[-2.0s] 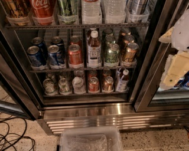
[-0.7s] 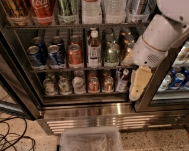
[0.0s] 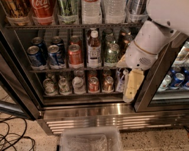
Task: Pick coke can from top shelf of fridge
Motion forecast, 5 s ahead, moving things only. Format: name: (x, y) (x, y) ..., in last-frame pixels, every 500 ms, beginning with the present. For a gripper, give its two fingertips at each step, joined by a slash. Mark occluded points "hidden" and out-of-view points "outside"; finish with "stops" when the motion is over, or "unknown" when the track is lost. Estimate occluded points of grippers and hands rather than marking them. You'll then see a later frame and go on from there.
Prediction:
robot gripper: (126, 101)/(117, 65) (125, 101)/(116, 66) (124, 102)/(117, 66) (124, 102)/(121, 66) (122, 101)/(129, 67) (120, 96)/(135, 63) (116, 81)/(138, 52) (116, 76)/(139, 47) (111, 74)/(136, 45) (104, 69)/(134, 43) (87, 59)/(121, 30)

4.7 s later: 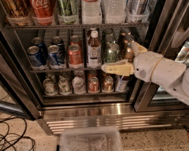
robot gripper: (102, 68)/(133, 42) (79, 54)/(115, 24) (60, 41)/(102, 12) (43, 28)/(91, 3) (30, 14)/(83, 0) (18, 5)/(73, 0) (11, 4)/(67, 0) (6, 13)/(65, 4) (0, 32)/(62, 17) (1, 45)/(63, 31) (10, 48)/(67, 36)

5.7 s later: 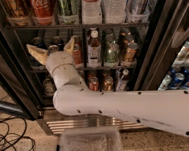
robot gripper: (27, 45)/(73, 38) (23, 34)/(67, 25) (14, 22)/(55, 13) (4, 19)/(45, 12) (7, 21)/(42, 14) (17, 22)/(44, 16) (25, 19)/(48, 12) (21, 15)/(46, 8) (13, 11)/(44, 7) (9, 9)/(41, 7) (21, 12)/(40, 11)

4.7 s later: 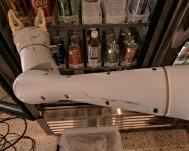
robot gripper: (11, 10)/(40, 8) (26, 13)/(39, 12) (27, 15)/(43, 12) (21, 17)/(50, 10) (22, 15)/(52, 8) (22, 11)/(51, 5) (23, 8)/(51, 3) (24, 7)/(52, 3) (25, 6)/(53, 3) (26, 6)/(51, 2) (27, 5)/(50, 1)

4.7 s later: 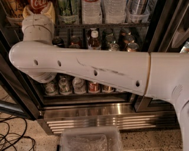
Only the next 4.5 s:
red Coca-Cola can: (41, 7) (41, 5) hidden hidden hidden hidden (13, 9) (28, 41) (51, 57) (66, 63)
robot gripper: (27, 5)/(50, 2) (27, 5)/(50, 1) (27, 4)/(50, 1) (27, 2)/(50, 0) (28, 0)/(50, 0) (14, 11)/(35, 0) (0, 21)/(21, 0) (11, 49)/(38, 32) (36, 62)/(63, 52) (51, 67)/(76, 62)

